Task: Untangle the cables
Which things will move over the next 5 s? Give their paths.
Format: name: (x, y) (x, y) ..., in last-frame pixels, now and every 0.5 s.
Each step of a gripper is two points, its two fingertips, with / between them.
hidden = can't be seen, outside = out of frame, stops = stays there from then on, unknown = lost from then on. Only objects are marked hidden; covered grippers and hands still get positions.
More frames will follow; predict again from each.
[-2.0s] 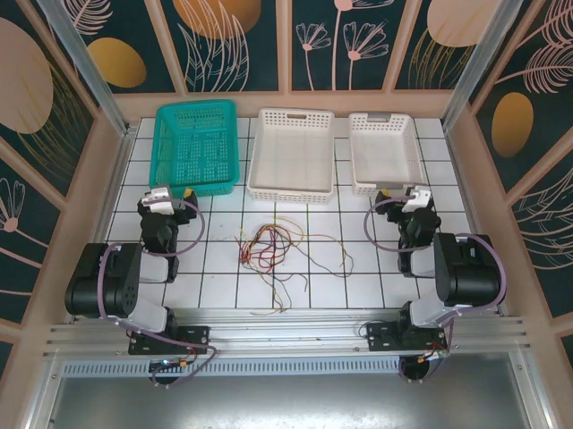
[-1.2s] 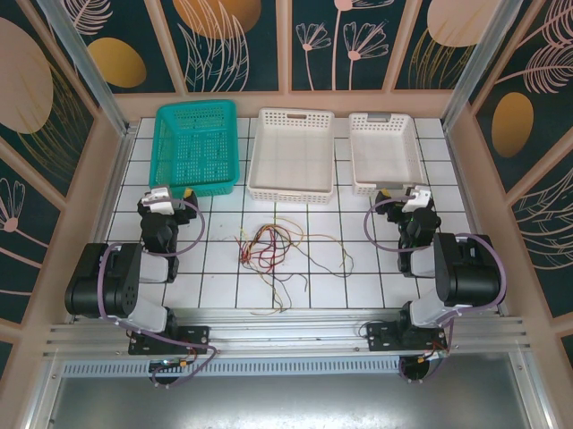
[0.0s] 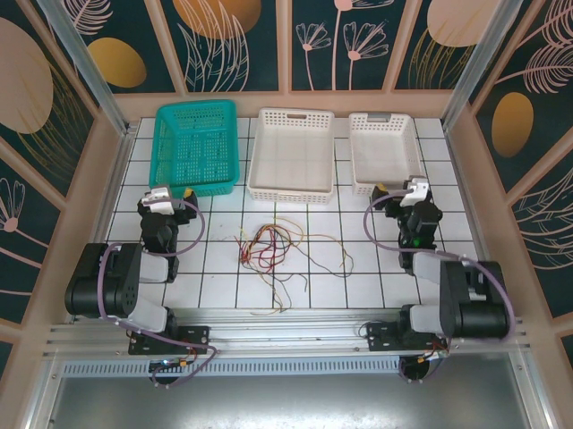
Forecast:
robot's left gripper: (154, 194)/(186, 190) (154, 194)/(186, 190) (154, 194)/(186, 190) (147, 187)/(180, 183) (140, 169)/(170, 157) (169, 194)/(187, 176) (200, 234)/(218, 218) (221, 252)/(235, 236) (239, 263)/(253, 248) (250, 262)/(264, 247) (252, 256)/(267, 243)
robot's right gripper: (381, 185)/(412, 186) (380, 154)/(410, 159) (366, 178)/(393, 182) (349, 186)/(376, 188) (315, 207)/(342, 204) (287, 236)/(310, 227) (275, 235)/(295, 226) (275, 236)/(294, 227) (276, 234)/(293, 226) (281, 231)/(289, 227) (294, 222)/(295, 221)

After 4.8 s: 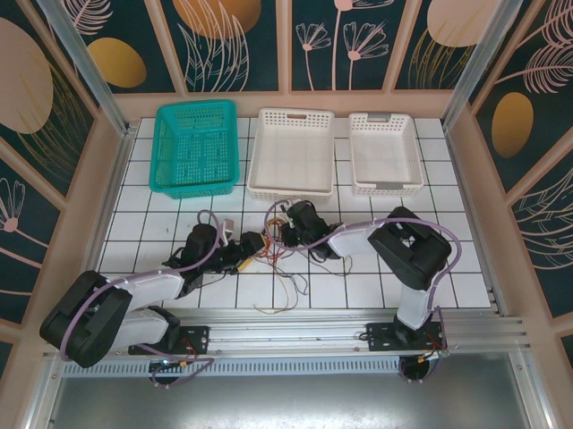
tangled red, yellow and black cables: (282, 252) (280, 238) (283, 226) (286, 215) (289, 204) (286, 206) (282, 209) (279, 211) (277, 214) (277, 216) (289, 221)
robot's left gripper: (252, 257)/(266, 243) (251, 252)/(267, 240) (246, 226)/(264, 219) (240, 222)/(260, 219) (240, 241)/(258, 239) (241, 233)/(255, 231) (243, 231)/(253, 229) (244, 230)/(251, 227) (245, 229)/(250, 227) (246, 229)/(247, 229) (238, 230)/(238, 230)
robot's right gripper: (286, 227)/(287, 227) (300, 210)/(301, 210) (309, 188)/(310, 188) (313, 187)/(314, 187) (313, 179)/(313, 179) (308, 182)/(309, 182) (304, 186)/(305, 185) (300, 189)/(301, 189) (296, 192)/(297, 191) (294, 193)/(295, 193) (318, 195)/(318, 195)

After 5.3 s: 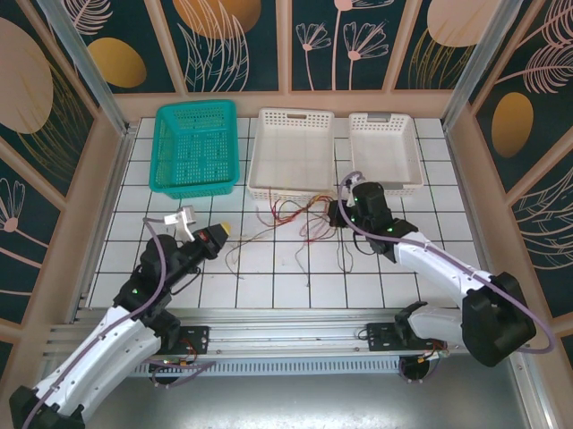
tangled red, yellow and black cables: (302, 225) (309, 230) (305, 230) (293, 223) (286, 219) (285, 223) (284, 221) (281, 221) (279, 222) (277, 223) (283, 231)
robot's left gripper: (227, 225)/(228, 225) (223, 215)/(224, 215) (240, 235)/(252, 233) (248, 240)/(258, 239) (245, 239)/(254, 237) (241, 231)/(249, 230) (241, 236)/(249, 235) (239, 240)/(248, 239) (241, 239)/(245, 238) (239, 235)/(239, 234) (228, 230)/(228, 230)
robot's right gripper: (331, 206)/(332, 206) (340, 215)/(340, 216) (332, 211)/(333, 211) (317, 199)/(318, 199) (304, 200)/(305, 200) (305, 201)/(306, 201) (304, 199)/(305, 199) (302, 197)/(303, 196) (297, 202)/(297, 201) (298, 203)/(299, 203) (316, 208)/(317, 207)

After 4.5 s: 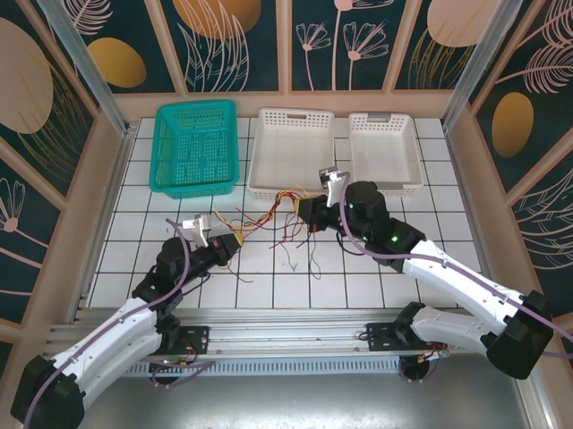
tangled red, yellow and black cables: (277, 223) (282, 230) (286, 236) (274, 241) (257, 245) (259, 245) (262, 245) (264, 242) (270, 237) (283, 232) (289, 230)
robot's left gripper: (240, 235)/(240, 235) (230, 231)/(230, 231) (224, 227)/(224, 227) (225, 228)/(225, 228) (231, 217)/(232, 217) (234, 212)/(234, 212) (231, 210)/(231, 210) (218, 199)/(218, 199) (197, 190)/(198, 190) (167, 171)/(167, 171) (111, 139)/(111, 139)
robot's right gripper: (297, 202)/(298, 202) (312, 206)/(312, 206) (322, 218)/(322, 218) (321, 219)/(329, 220) (304, 226)/(317, 224) (263, 247)/(278, 242) (256, 251)/(263, 248) (267, 249)/(268, 248) (296, 241)/(297, 241) (312, 239)/(312, 239) (320, 239)/(320, 239)

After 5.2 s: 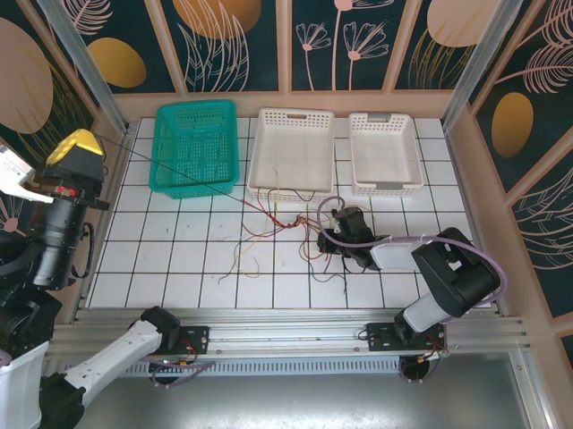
tangled red, yellow and black cables: (290, 230) (288, 228) (279, 241) (272, 252) (274, 252) (274, 250) (276, 243) (278, 235) (283, 230) stops
robot's left gripper: (85, 130)/(86, 130) (81, 112)/(81, 112) (196, 157)/(196, 157) (229, 195)/(229, 195) (244, 226)/(244, 225) (247, 237)/(247, 237) (247, 239)/(249, 239) (244, 229)/(262, 227) (269, 232)/(285, 236) (285, 239)/(295, 243) (288, 242)/(289, 242)
robot's right gripper: (322, 239)/(322, 239) (322, 239)/(322, 239) (319, 231)/(332, 231) (305, 233)/(322, 231) (312, 246)/(327, 244) (309, 250)/(325, 248) (311, 248)/(311, 248) (305, 192)/(305, 192) (298, 190)/(298, 190) (297, 184)/(297, 184) (317, 169)/(317, 169)

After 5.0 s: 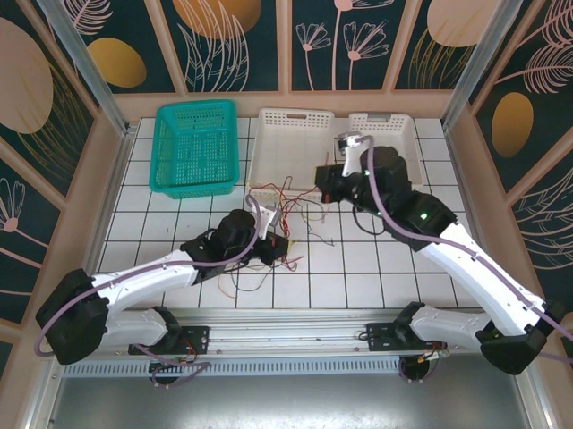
robot's left gripper: (288, 242)/(290, 242) (285, 249)/(285, 250) (284, 251)/(285, 251) (286, 249)/(286, 249) (285, 249)/(286, 249) (279, 241)/(286, 247) (281, 244)/(287, 248) (282, 243)/(283, 244) (275, 247)/(275, 247) (278, 245)/(278, 246) (279, 244)/(280, 245)
robot's right gripper: (316, 170)/(316, 170) (327, 165)/(330, 165) (303, 208)/(312, 205) (278, 235)/(285, 232) (280, 235)/(281, 235) (287, 230)/(288, 229) (285, 231)/(285, 231) (293, 227)/(293, 227) (322, 211)/(322, 211) (297, 228)/(309, 223) (301, 214)/(305, 213)

